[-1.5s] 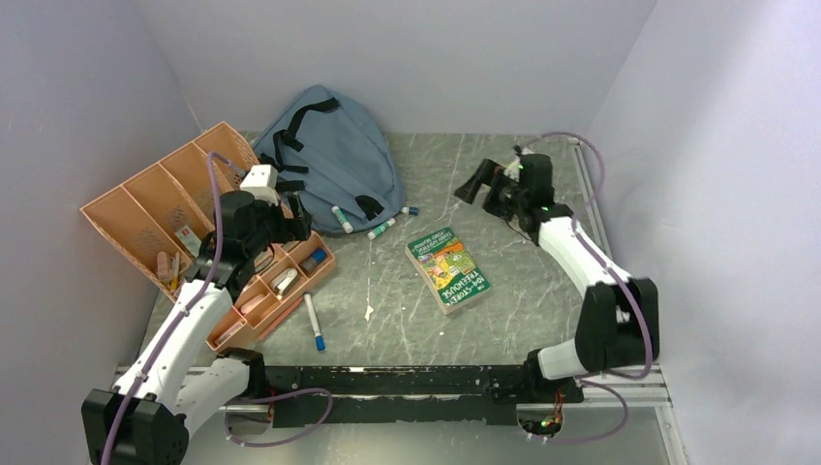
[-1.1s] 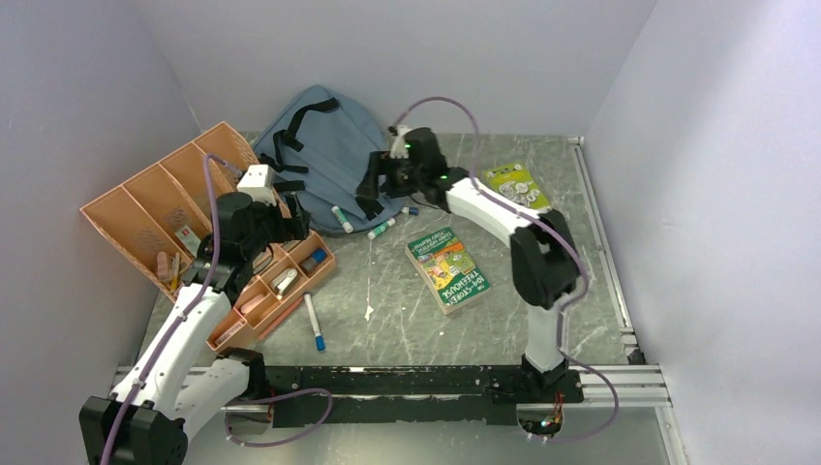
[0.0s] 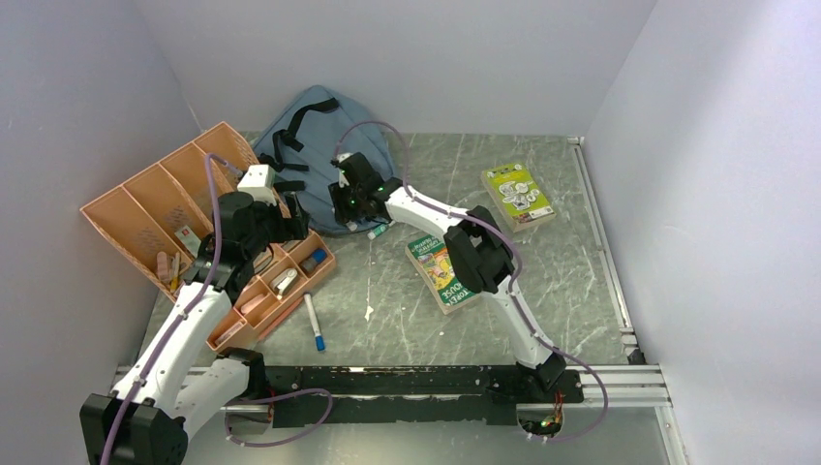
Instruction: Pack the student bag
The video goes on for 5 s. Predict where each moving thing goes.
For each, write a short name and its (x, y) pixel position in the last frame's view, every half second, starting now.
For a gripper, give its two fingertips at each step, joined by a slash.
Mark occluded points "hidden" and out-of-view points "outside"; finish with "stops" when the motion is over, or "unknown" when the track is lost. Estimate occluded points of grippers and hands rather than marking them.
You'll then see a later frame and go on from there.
blue backpack: (330, 161) (329, 162) (328, 162) (328, 162) (328, 162) (328, 162) (328, 162) (328, 162) (328, 146) (343, 136) (353, 132)
green and white glue stick: (346, 221) hidden hidden (351, 298) (335, 302) (324, 309) stops
robot's left gripper: (275, 214)/(307, 214) (275, 214)/(307, 214) (275, 214)/(307, 214) (275, 215)/(307, 215) (275, 215)/(307, 215) (276, 215)/(308, 215) (277, 215)/(309, 215) (277, 215)/(309, 215) (275, 205)/(311, 207) (315, 180)/(348, 197) (351, 162)/(380, 185)
robot's right gripper: (336, 220)/(347, 215) (338, 230)/(344, 227) (363, 256)/(369, 253) (344, 296)/(358, 288) (350, 263)/(378, 251) (398, 193)/(430, 195) (381, 187)/(409, 188) (383, 185)/(387, 185) (370, 158)/(371, 159) (377, 135)/(377, 135) (383, 135)/(383, 136)

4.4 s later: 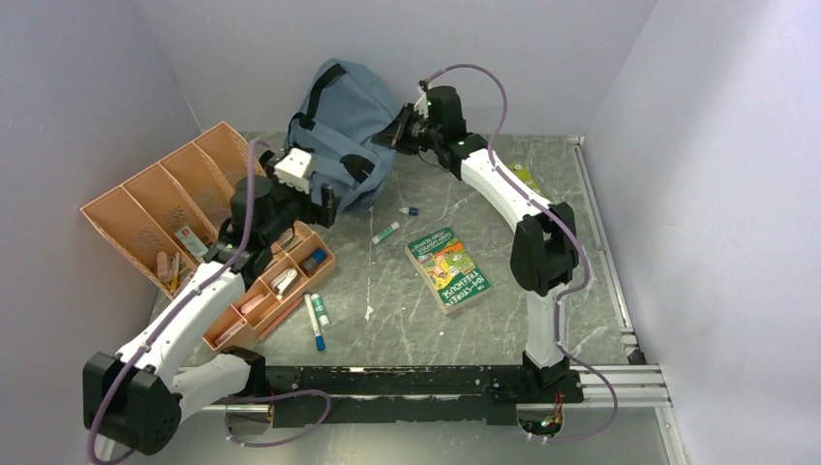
blue backpack: (341, 136) (353, 132) (354, 132) (358, 131) (364, 129) (381, 118) (381, 114) (387, 116) (373, 128) (361, 140) (361, 157)
robot's left gripper: (307, 181)/(341, 196) (347, 164)/(377, 187) (363, 158)/(391, 180) (371, 155)/(372, 155) (360, 119)/(361, 119) (375, 88)/(376, 88) (358, 81)/(358, 81) (386, 72)/(387, 72) (343, 100)/(344, 100) (319, 128)/(320, 128) (313, 157)/(314, 157)
robot's right gripper: (375, 139)/(375, 140) (382, 135)/(383, 136) (383, 134)/(383, 134) (391, 123)/(397, 130) (432, 132)/(446, 139) (434, 171)/(447, 174) (438, 184)/(452, 188) (439, 190)/(454, 194) (444, 194)/(462, 198) (438, 200)/(461, 205) (410, 194)/(430, 192)

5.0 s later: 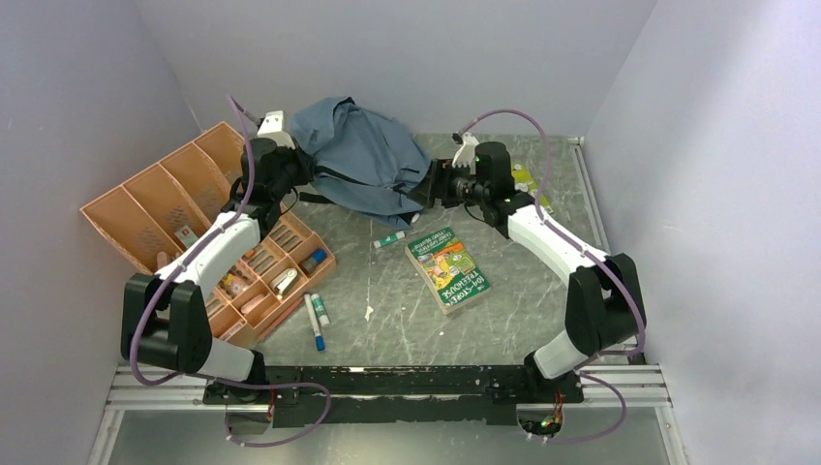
blue backpack: (361, 158) (361, 163) (363, 166) (364, 167) (368, 170) (377, 176) (382, 183) (385, 190) (387, 193) stops
robot's left gripper: (313, 159)/(314, 159) (313, 165)/(314, 165) (313, 169)/(314, 169) (313, 170)/(314, 170) (315, 173)/(316, 173) (324, 176)/(326, 176) (302, 172)/(335, 170) (315, 188)/(344, 201) (342, 194)/(359, 219) (326, 194)/(351, 213) (294, 194)/(325, 194)
robot's right gripper: (409, 194)/(429, 192) (396, 197)/(413, 193) (389, 209)/(403, 205) (392, 210)/(393, 210) (388, 207)/(388, 207) (343, 207)/(343, 207) (354, 214)/(355, 213) (366, 209)/(367, 209) (371, 214)/(372, 214) (380, 225)/(381, 225) (387, 257)/(388, 257)

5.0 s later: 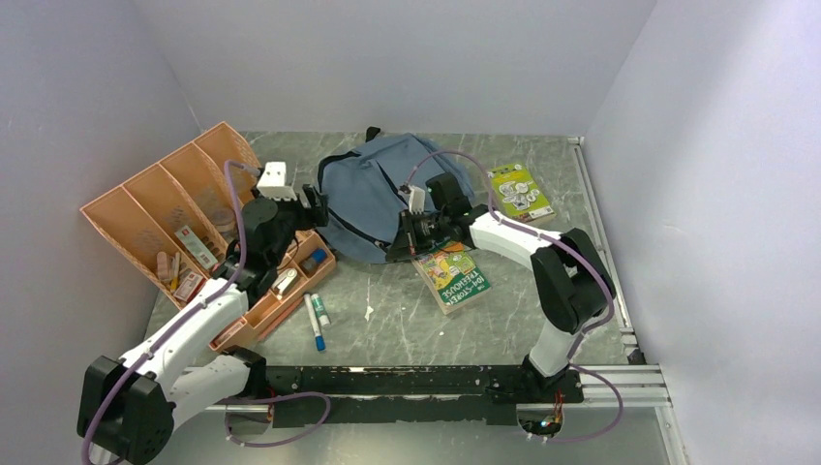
robot's left gripper: (295, 194)/(326, 194) (333, 198)/(356, 222) (356, 206)/(369, 236) (383, 224)/(387, 254) (380, 224)/(384, 250) (392, 228)/(395, 247) (396, 241)/(396, 241) (394, 229)/(394, 229) (392, 217)/(392, 217) stops
robot's right gripper: (387, 258)/(387, 258) (378, 234)/(378, 234) (379, 231)/(379, 230) (387, 238)/(387, 238) (393, 246)/(394, 246) (393, 246)/(393, 246) (392, 247)/(398, 244) (404, 238)/(419, 231) (397, 226)/(409, 215) (387, 234)/(395, 218) (384, 230)/(386, 227)

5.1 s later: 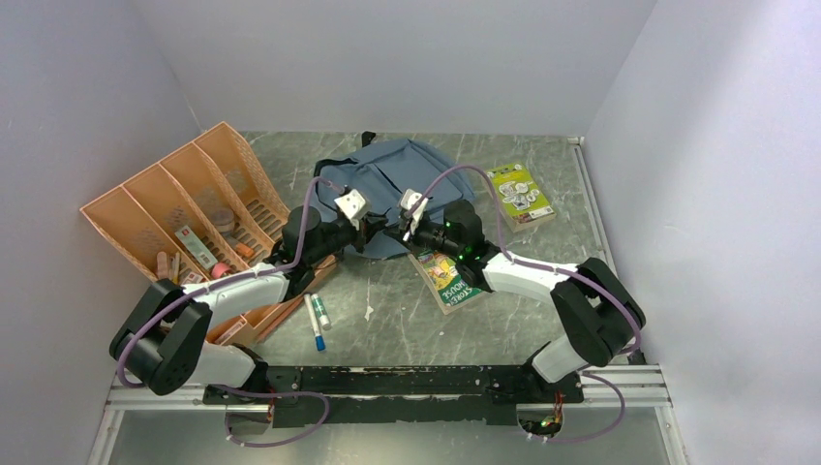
blue backpack: (393, 197) (393, 197) (393, 198) (390, 201) (390, 204) (392, 207) (393, 208) (395, 211) (399, 214) stops
robot's left gripper: (387, 218)/(387, 218) (369, 207)/(369, 207) (335, 192)/(335, 192) (329, 166)/(329, 166) (341, 176)/(341, 176) (344, 180)/(344, 180) (346, 181)/(346, 181) (342, 169)/(342, 169) (360, 164)/(360, 164) (347, 165)/(347, 165) (354, 166)/(354, 166)
robot's right gripper: (386, 229)/(386, 228) (388, 226)/(388, 226) (394, 229)/(395, 228) (404, 240)/(404, 240) (389, 219)/(398, 208) (359, 213)/(369, 202) (348, 218)/(354, 212) (356, 227)/(356, 226) (369, 229)/(369, 228) (376, 233)/(376, 232) (382, 248)/(382, 248)

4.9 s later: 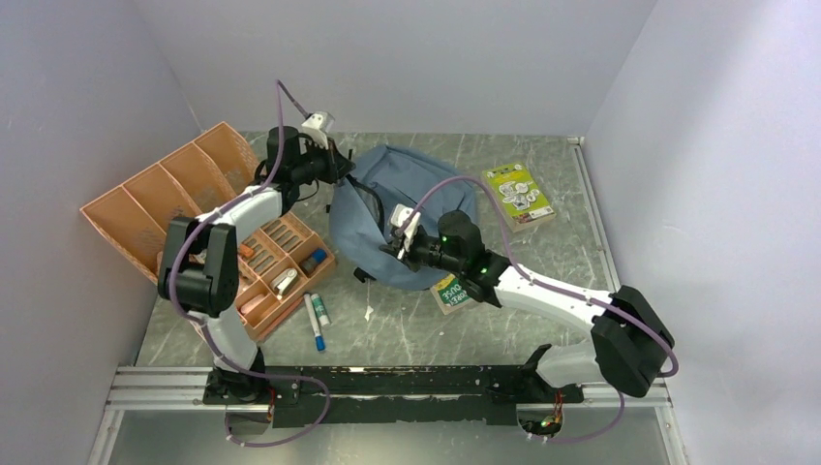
blue backpack: (402, 216) (405, 222) (400, 210) (398, 199) (400, 194) stops
robot's left gripper: (352, 164)/(352, 164) (356, 165)/(358, 166) (310, 119)/(337, 118) (297, 163)/(325, 154) (309, 189)/(333, 178) (322, 198)/(347, 188) (339, 197)/(347, 193) (354, 186)/(354, 186) stops
robot's right gripper: (380, 248)/(380, 247) (385, 257)/(385, 256) (370, 238)/(371, 237) (373, 182)/(374, 182) (361, 187)/(362, 187) (362, 186)/(364, 186) (361, 189)/(366, 189) (399, 174)/(414, 173) (404, 200)/(417, 195) (400, 208)/(413, 202) (398, 212)/(412, 205)

